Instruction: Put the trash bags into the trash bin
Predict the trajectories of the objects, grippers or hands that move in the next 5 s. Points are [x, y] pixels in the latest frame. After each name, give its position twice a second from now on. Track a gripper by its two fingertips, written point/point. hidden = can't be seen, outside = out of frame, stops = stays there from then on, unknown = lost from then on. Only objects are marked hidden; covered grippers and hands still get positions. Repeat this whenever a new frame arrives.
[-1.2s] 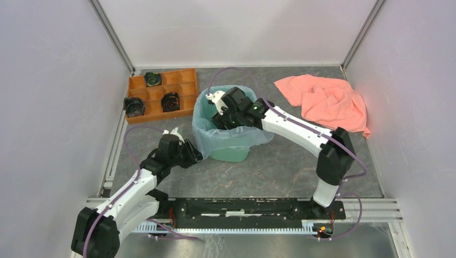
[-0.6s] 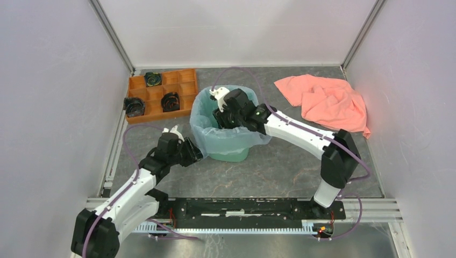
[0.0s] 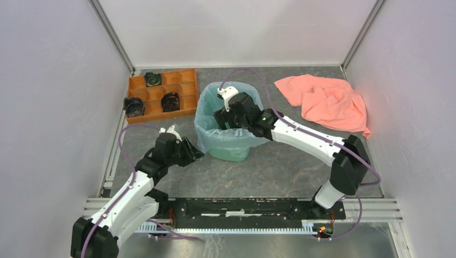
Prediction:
robot's left gripper: [198, 157]/[203, 154] [183, 149]/[196, 143] [200, 129]/[207, 129] [236, 135]/[241, 138] [235, 133]/[243, 133] [235, 135]/[244, 136] [212, 129]/[224, 131] [196, 133]/[212, 131] [194, 142]/[209, 141] [187, 139]/[206, 137] [163, 122]/[178, 120]
robot's right gripper: [222, 127]/[237, 116] [217, 130]/[233, 119] [220, 127]/[231, 120] [218, 127]/[234, 117] [216, 126]/[232, 115] [218, 115]/[235, 105] [214, 139]/[224, 129] [215, 119]/[224, 112] [215, 112]/[228, 102] [224, 137]/[235, 125] [275, 121]/[294, 103]

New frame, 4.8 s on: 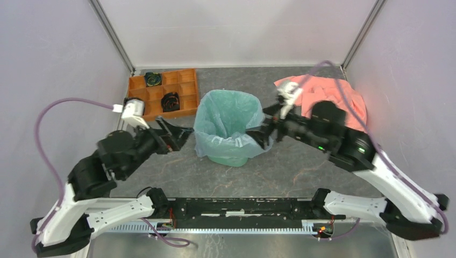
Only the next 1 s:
robot's left gripper: [176, 130]/[193, 128] [140, 115]/[152, 115] [140, 115]/[153, 114]
robot's right gripper: [246, 128]/[262, 110] [300, 116]/[322, 101] [292, 117]/[315, 102]

